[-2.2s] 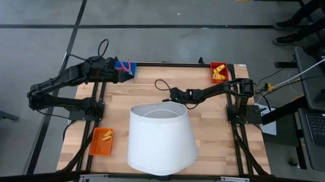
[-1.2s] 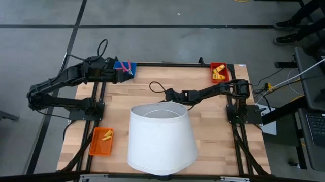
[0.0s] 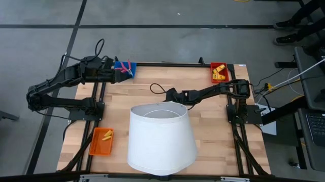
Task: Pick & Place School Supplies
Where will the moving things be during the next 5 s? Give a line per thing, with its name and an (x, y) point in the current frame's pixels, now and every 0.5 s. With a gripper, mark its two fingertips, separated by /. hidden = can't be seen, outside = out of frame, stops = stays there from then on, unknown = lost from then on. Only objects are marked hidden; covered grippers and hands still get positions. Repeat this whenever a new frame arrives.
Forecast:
yellow eraser: hidden hidden (173, 93) (173, 79) (172, 70) (171, 71) (171, 71) (171, 71) (166, 63) hidden hidden
robot's left gripper: (130, 77)/(132, 76) (130, 77)/(132, 76) (130, 77)/(132, 78) (143, 68)/(143, 71) (168, 65)/(168, 72) (170, 66)/(170, 74) (170, 68)/(170, 72) (172, 72)/(172, 73) (168, 62)/(168, 63) (134, 74)/(134, 74) (104, 121)/(104, 122)
robot's right gripper: (164, 104)/(170, 102) (167, 104)/(168, 104) (170, 100)/(171, 100) (181, 73)/(182, 73) (170, 72)/(170, 71) (169, 73)/(170, 72) (169, 73)/(169, 72) (169, 74)/(169, 73) (169, 72)/(172, 65) (179, 72)/(182, 65) (190, 71)/(194, 65)

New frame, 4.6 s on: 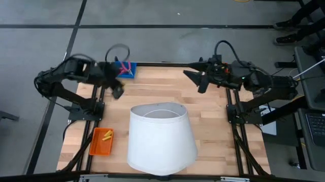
robot's left gripper: (124, 83)/(125, 83) (102, 128)/(103, 129) (101, 139)/(103, 141) (118, 126)/(121, 131) (123, 106)/(127, 107) (138, 102)/(143, 104) (153, 107)/(157, 110) (156, 108)/(159, 111) (160, 109)/(163, 111) (158, 111)/(161, 113) (155, 111)/(159, 112)
robot's right gripper: (182, 71)/(186, 65) (190, 71)/(194, 65) (190, 70)/(194, 65) (191, 79)/(197, 76) (194, 86)/(201, 84) (193, 85)/(199, 85) (193, 87)/(199, 87) stops

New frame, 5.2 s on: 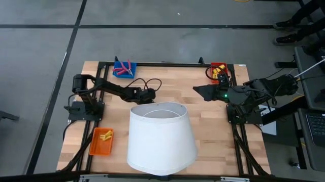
robot's left gripper: (151, 109)/(155, 110) (151, 108)/(154, 110) (153, 110)/(153, 110) (153, 109)/(153, 109) (151, 109)/(155, 110) (154, 107)/(158, 108) (153, 108)/(157, 110) (151, 107)/(155, 109) (152, 108)/(154, 109) (153, 108)/(154, 109) (146, 110)/(148, 111)

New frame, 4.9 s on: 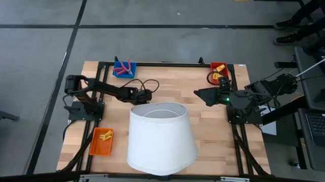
robot's left gripper: (150, 110)/(151, 111) (132, 115)/(133, 116) (110, 131)/(111, 132) (101, 136)/(104, 139) (123, 142)/(123, 148) (142, 110)/(141, 114) (133, 109)/(132, 113) (129, 107)/(129, 110) (130, 99)/(130, 103) stops
robot's right gripper: (194, 92)/(199, 90) (196, 93)/(200, 92) (195, 94)/(199, 92) (196, 97)/(200, 95) (200, 99)/(203, 96) (202, 101)/(204, 96) (213, 107)/(215, 102) (209, 110)/(212, 105) (213, 113)/(215, 107) (208, 111)/(211, 106) (206, 111)/(210, 105)

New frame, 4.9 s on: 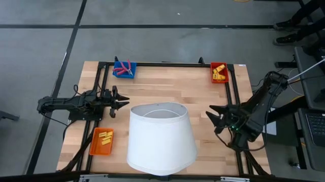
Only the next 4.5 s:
robot's right gripper: (206, 112)/(210, 106) (199, 108)/(202, 101) (188, 113)/(188, 103) (200, 110)/(199, 100) (204, 110)/(203, 101) stops

